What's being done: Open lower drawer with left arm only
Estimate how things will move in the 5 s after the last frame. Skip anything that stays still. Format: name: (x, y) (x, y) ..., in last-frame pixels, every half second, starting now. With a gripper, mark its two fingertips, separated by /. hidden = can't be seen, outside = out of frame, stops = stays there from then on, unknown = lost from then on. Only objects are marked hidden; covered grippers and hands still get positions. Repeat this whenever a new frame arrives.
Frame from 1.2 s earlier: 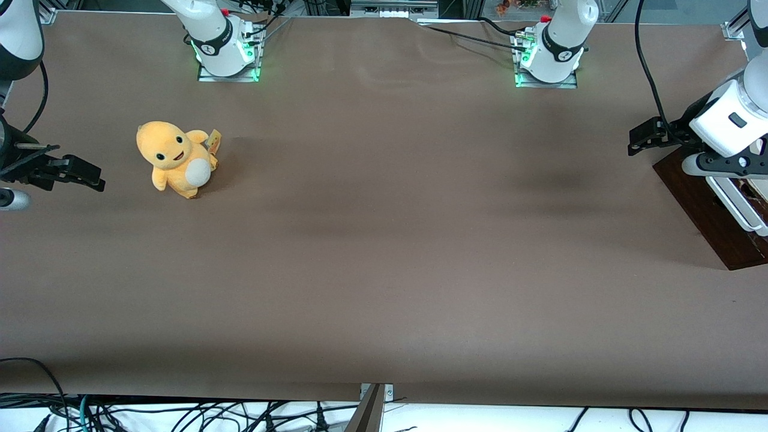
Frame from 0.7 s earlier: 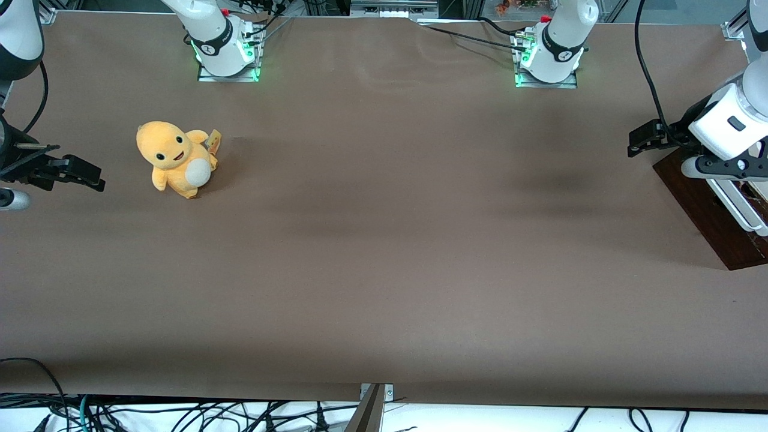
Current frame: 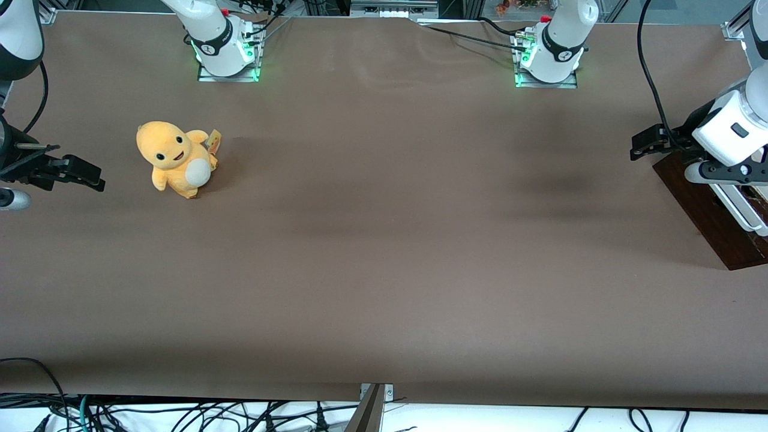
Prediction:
gripper: (633, 156)/(679, 158) (633, 156)/(680, 158) (633, 156)/(680, 158) (632, 157)/(678, 159) (594, 181)/(636, 173) (612, 200)/(654, 191) (666, 200)/(708, 195) (700, 200)/(742, 199) (713, 200)/(744, 200) (724, 201)/(736, 201) (718, 205)/(730, 205)

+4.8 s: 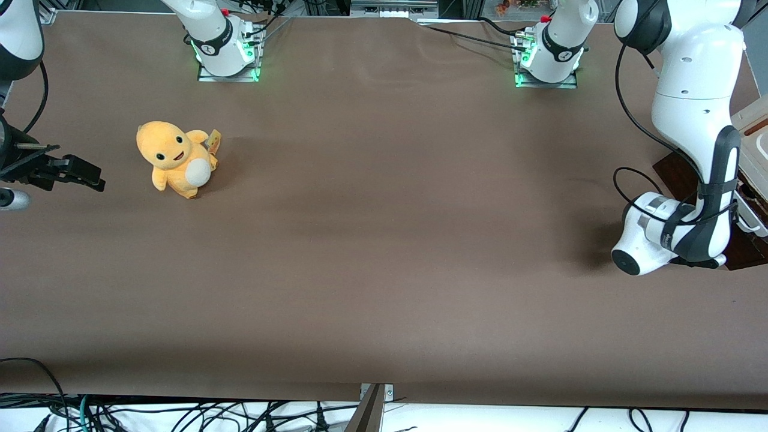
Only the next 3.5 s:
lower wooden drawer with white handle: (752, 199) (743, 204) (733, 209) stops
gripper: (723, 202)/(735, 202) (712, 208)/(723, 208) (699, 214)/(711, 214) (689, 217)/(704, 217) (653, 228)/(693, 226) (602, 236)/(641, 226) (644, 234)/(682, 227) (654, 201)/(700, 203)

